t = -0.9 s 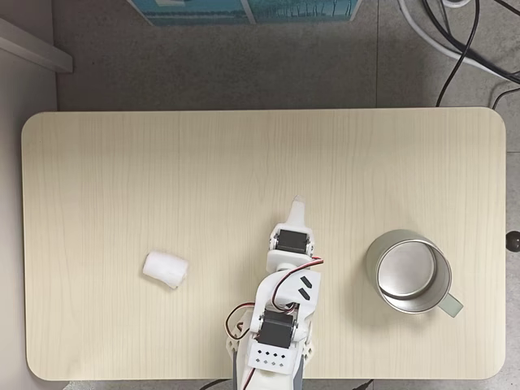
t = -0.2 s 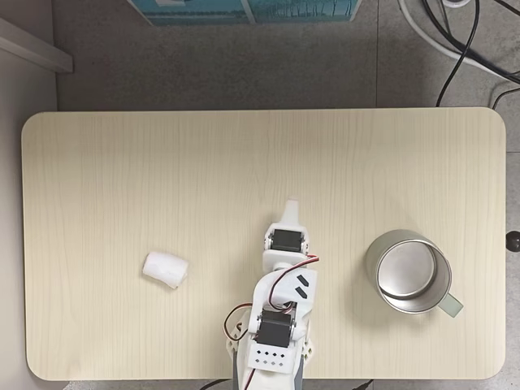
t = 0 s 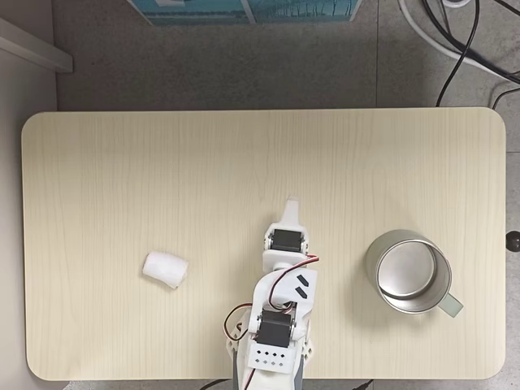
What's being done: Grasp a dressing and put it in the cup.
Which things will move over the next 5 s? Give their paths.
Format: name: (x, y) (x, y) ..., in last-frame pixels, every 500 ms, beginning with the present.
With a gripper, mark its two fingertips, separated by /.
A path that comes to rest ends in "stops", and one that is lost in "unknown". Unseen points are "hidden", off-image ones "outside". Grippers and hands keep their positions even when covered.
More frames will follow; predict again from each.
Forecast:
white gauze roll: (166, 269) (166, 269) (166, 269) hidden (166, 269) (166, 269) (177, 269) hidden hidden (200, 229) (301, 238)
white robot gripper: (292, 196)/(292, 202) (264, 202)/(268, 206) (212, 216)/(224, 215) (165, 267)/(182, 257) (158, 277)/(182, 253) (165, 286)/(186, 257) (170, 281)/(186, 259) (162, 271)/(178, 254) (153, 250)/(170, 237) (194, 235)/(213, 226) (296, 245)/(316, 238)

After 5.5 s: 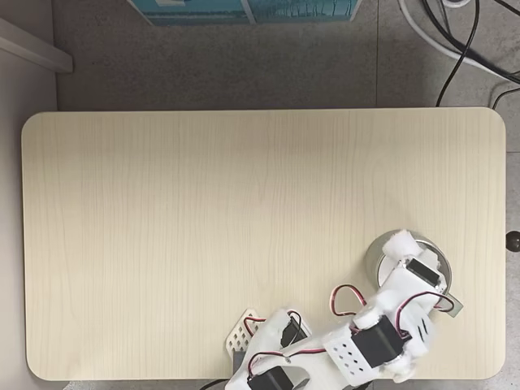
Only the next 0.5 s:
white gauze roll: (402, 247) (407, 266)
white robot gripper: (397, 256)/(418, 249) (402, 277)/(429, 266)

